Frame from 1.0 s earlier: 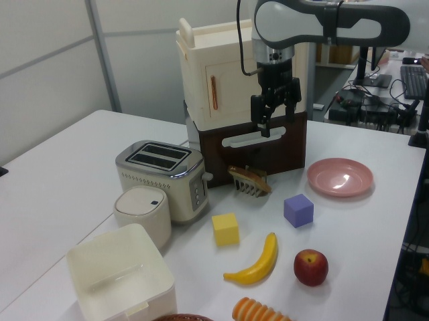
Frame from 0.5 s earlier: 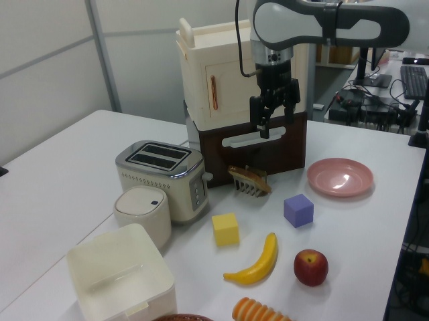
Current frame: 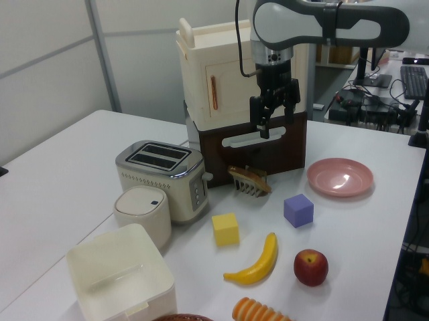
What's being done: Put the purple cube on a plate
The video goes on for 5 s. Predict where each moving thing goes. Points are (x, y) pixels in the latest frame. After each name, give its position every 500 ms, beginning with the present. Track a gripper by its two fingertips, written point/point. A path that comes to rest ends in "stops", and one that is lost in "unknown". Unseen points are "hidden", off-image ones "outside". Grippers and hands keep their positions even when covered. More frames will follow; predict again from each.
purple cube: (298, 211) (298, 211) (298, 211) (298, 211) (298, 211) (298, 211) (299, 211) (302, 205) (308, 188) (322, 176) (337, 174)
gripper: (289, 123)/(266, 137) (289, 124)/(266, 138) (288, 126)/(267, 140) (282, 156)/(269, 172) (291, 163)/(296, 178) (299, 188)/(307, 206) (300, 190)/(309, 208) (299, 200)/(305, 212) (300, 184)/(304, 195) (330, 162)/(333, 172) (347, 159)/(350, 169)

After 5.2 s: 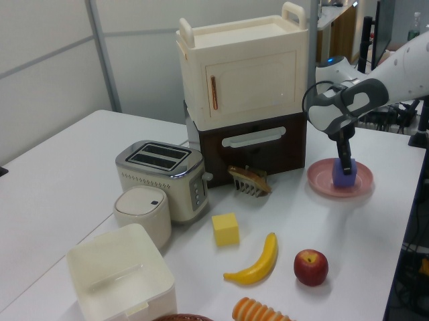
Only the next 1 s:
gripper: (346, 161)/(348, 173) (339, 144)/(334, 162) (315, 127)/(299, 142)

